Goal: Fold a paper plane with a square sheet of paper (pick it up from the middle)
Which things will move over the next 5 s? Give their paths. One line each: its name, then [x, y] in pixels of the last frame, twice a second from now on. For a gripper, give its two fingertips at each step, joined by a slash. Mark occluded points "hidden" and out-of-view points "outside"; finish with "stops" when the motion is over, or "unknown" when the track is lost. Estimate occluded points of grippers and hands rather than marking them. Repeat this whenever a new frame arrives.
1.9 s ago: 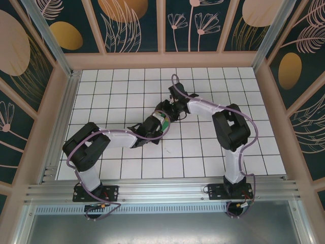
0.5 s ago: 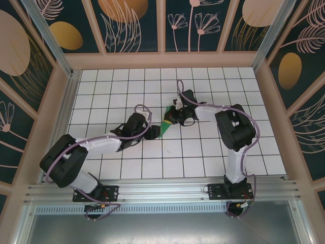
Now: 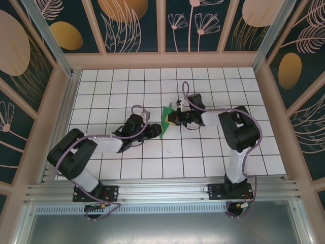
robot's left gripper: [156, 130]/[162, 129] [157, 126]/[162, 125] [159, 119]/[161, 118] [162, 117]/[162, 117] [162, 117]/[162, 117] [162, 117]/[162, 117] [160, 127]/[161, 127] [163, 128]/[164, 127] stops

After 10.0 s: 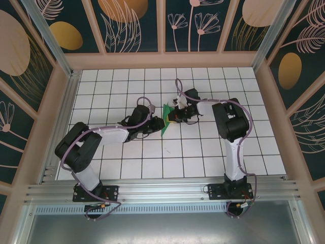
robot's left gripper: [163, 124]/[164, 124] [164, 131]/[165, 130] [164, 131]/[165, 131] [163, 131]/[165, 131] [163, 131]/[165, 130] [161, 121]/[164, 120] [163, 123]/[165, 122] [167, 121]/[168, 121] [168, 124]/[168, 124] stops
robot's right gripper: [167, 121]/[167, 121] [167, 121]/[167, 121] [165, 117]/[168, 119] [166, 115]/[171, 117] [167, 119]/[168, 119] [169, 119]/[170, 119] [171, 119]/[171, 119] [171, 118]/[171, 119] [170, 118]/[171, 118] [175, 107]/[177, 107] [170, 116]/[171, 116]

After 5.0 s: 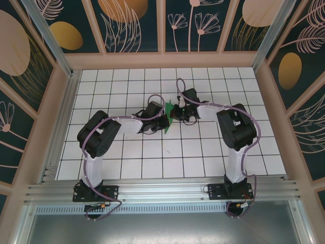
green folded paper: [170, 114] [169, 114] [168, 116] [166, 119] stops
robot's left gripper: [167, 124]/[168, 124] [167, 123]/[168, 123] [164, 109]/[165, 109] [165, 115]/[166, 114] [162, 116]/[164, 116] [159, 115]/[161, 114] [163, 108]/[164, 108] [164, 112]/[165, 112] [161, 110]/[163, 110] [151, 106]/[154, 104] [160, 104]/[162, 103]
robot's right gripper: [170, 116]/[171, 116] [170, 118]/[170, 118] [169, 120]/[169, 120] [167, 124]/[167, 124] stops

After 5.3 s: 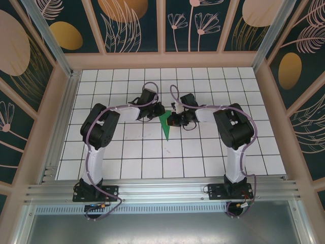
robot's left gripper: [162, 112]/[163, 111] [161, 111]/[162, 111] [161, 111]/[162, 111] [161, 111]/[161, 111] [161, 111]/[161, 111] [161, 111]/[161, 111] [161, 111]/[161, 111] [161, 111]/[161, 111] [161, 110]/[162, 109] [168, 121]/[169, 121] [167, 122]/[168, 122]
robot's right gripper: [167, 124]/[167, 124] [168, 124]/[168, 124] [161, 125]/[161, 125] [162, 126]/[163, 126] [165, 133]/[166, 133] [168, 139]/[168, 139] [170, 136]/[170, 136] [168, 134]/[168, 134] [168, 136]/[169, 136] stops

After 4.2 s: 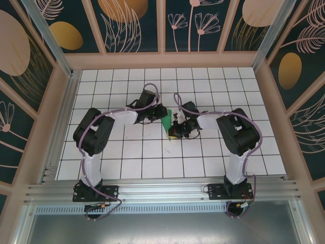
robot's left gripper: [165, 113]/[167, 113] [167, 123]/[168, 122] [162, 118]/[163, 118] [161, 115]/[162, 114] [144, 101]/[146, 100] [138, 101]/[145, 97] [159, 112]/[172, 111] [165, 115]/[173, 116] [164, 117]/[167, 117] [165, 114]/[165, 114] [161, 117]/[162, 117]
robot's right gripper: [168, 136]/[169, 136] [168, 137]/[169, 137] [169, 137]/[169, 137] [168, 136]/[168, 136] [168, 136]/[168, 136] [170, 109]/[178, 113] [192, 107]/[204, 117] [199, 113]/[210, 123] [198, 112]/[209, 122] [198, 112]/[208, 122] [188, 109]/[197, 117]

